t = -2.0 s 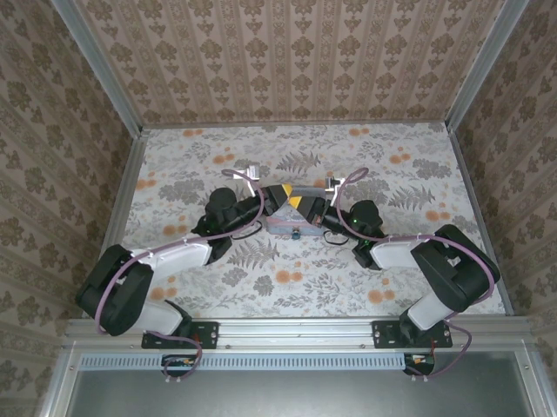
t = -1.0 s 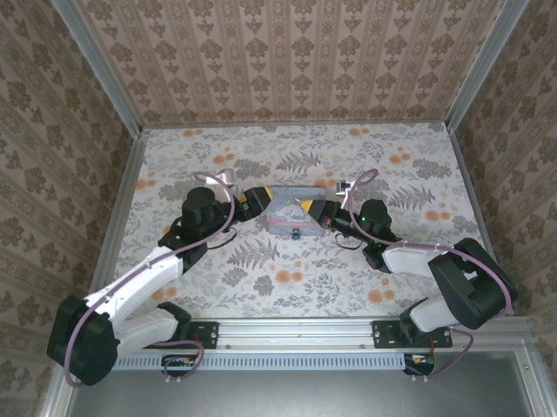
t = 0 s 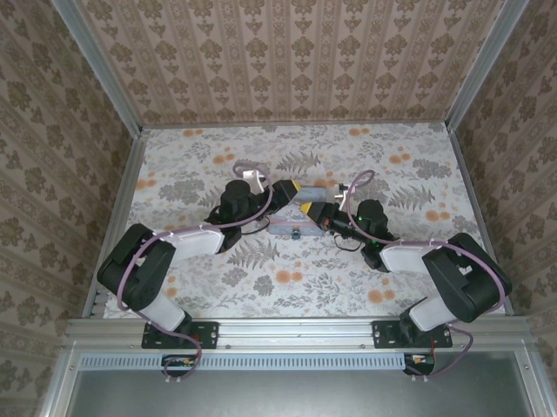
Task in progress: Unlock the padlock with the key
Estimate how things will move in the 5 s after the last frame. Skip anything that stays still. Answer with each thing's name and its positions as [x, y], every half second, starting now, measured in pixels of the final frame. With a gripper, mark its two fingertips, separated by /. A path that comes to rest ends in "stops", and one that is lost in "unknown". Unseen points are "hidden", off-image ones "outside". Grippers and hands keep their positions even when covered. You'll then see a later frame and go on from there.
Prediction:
robot's left gripper: [293, 191]/[299, 186] [296, 193]/[301, 189] [300, 196]/[303, 193] [302, 195]/[302, 195] stops
robot's right gripper: [302, 207]/[303, 207] [302, 208]/[302, 208] [302, 207]/[302, 208] [303, 207]/[303, 207] [315, 192]/[317, 196] [311, 197]/[312, 201] [306, 201]/[307, 204] stops

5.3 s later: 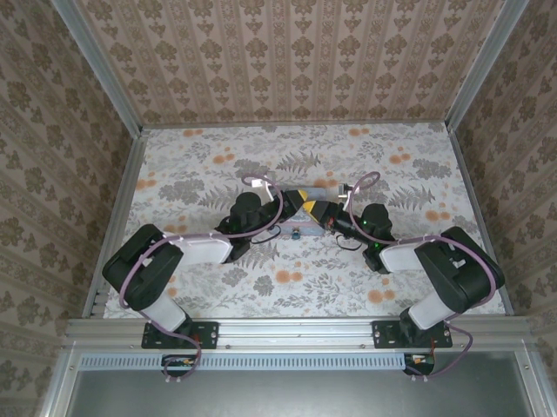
small silver key: [304, 202] [304, 202] [313, 204] [318, 211] [317, 204] [315, 200] [313, 199] [310, 197] [307, 196] stops
robot's left gripper: [305, 195]/[305, 195] [305, 195]/[305, 195] [275, 198]/[286, 190] [255, 209]/[277, 205] [267, 231]/[293, 235] [278, 238]/[304, 246] [277, 245]/[301, 253] [281, 246]/[303, 253] [282, 238]/[303, 245] [290, 231]/[309, 239] [297, 226]/[315, 234]
robot's right gripper: [306, 204]/[306, 205] [306, 205]/[306, 205] [317, 205]/[317, 205] [322, 213]/[322, 213] [319, 202]/[319, 202] [316, 198]/[317, 198] [312, 195]/[312, 196] [313, 199]/[313, 200] [308, 198]/[308, 199] stops

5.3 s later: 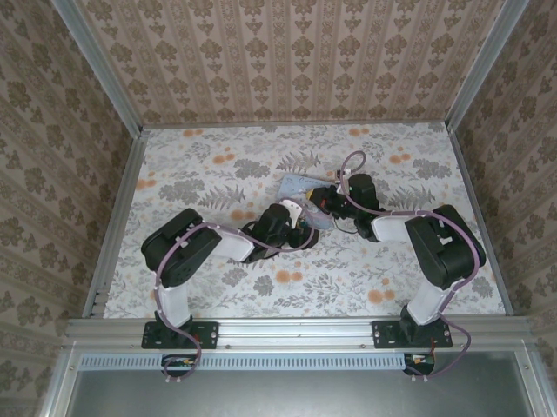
small silver key: [305, 193] [305, 192] [305, 192] [305, 192] [305, 192] [305, 193] [309, 197] [320, 208] [329, 228] [325, 244] [318, 248]
robot's left gripper: [301, 226]/[317, 233] [305, 224]/[319, 229] [306, 225]/[318, 228] [309, 224]/[319, 226] [310, 224]/[315, 224] [313, 225]/[315, 225] [315, 224]/[316, 224] [309, 225]/[310, 225] [302, 229]/[303, 229] stops
robot's right gripper: [307, 195]/[307, 196] [307, 195]/[307, 196] [307, 195]/[307, 196] [307, 196]/[307, 196] [307, 195]/[307, 196] [308, 195]/[308, 196] [308, 195]/[308, 196] [320, 198]/[320, 198] [333, 235]/[334, 235] [327, 248]/[327, 248] [321, 248]/[321, 248]

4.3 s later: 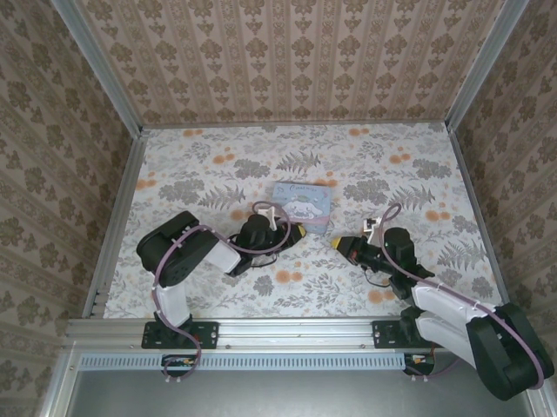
small silver key: [330, 241] [319, 249] [316, 245] [314, 241] [312, 236] [311, 235] [311, 234] [311, 233] [310, 232] stops
robot's right gripper: [332, 243]/[332, 243] [322, 252]/[322, 253] [319, 243]/[319, 243] [318, 240]/[318, 240] [316, 239]/[316, 240] [315, 237]/[316, 237] [314, 237]/[315, 238] [314, 236]/[314, 236] [313, 235]/[314, 235] [314, 233]/[315, 233] [314, 230]/[314, 230]

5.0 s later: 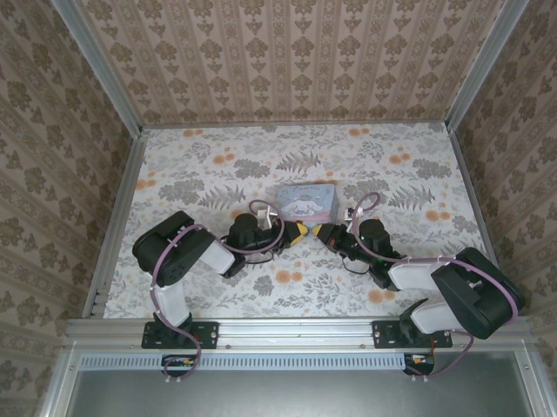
robot's right gripper: [314, 230]/[314, 230] [318, 234]/[318, 235] [319, 241]/[319, 241] [315, 236]/[315, 236] [314, 234]/[314, 235] [312, 233]/[313, 234] [312, 232]/[312, 232] [315, 237]/[315, 237] stops

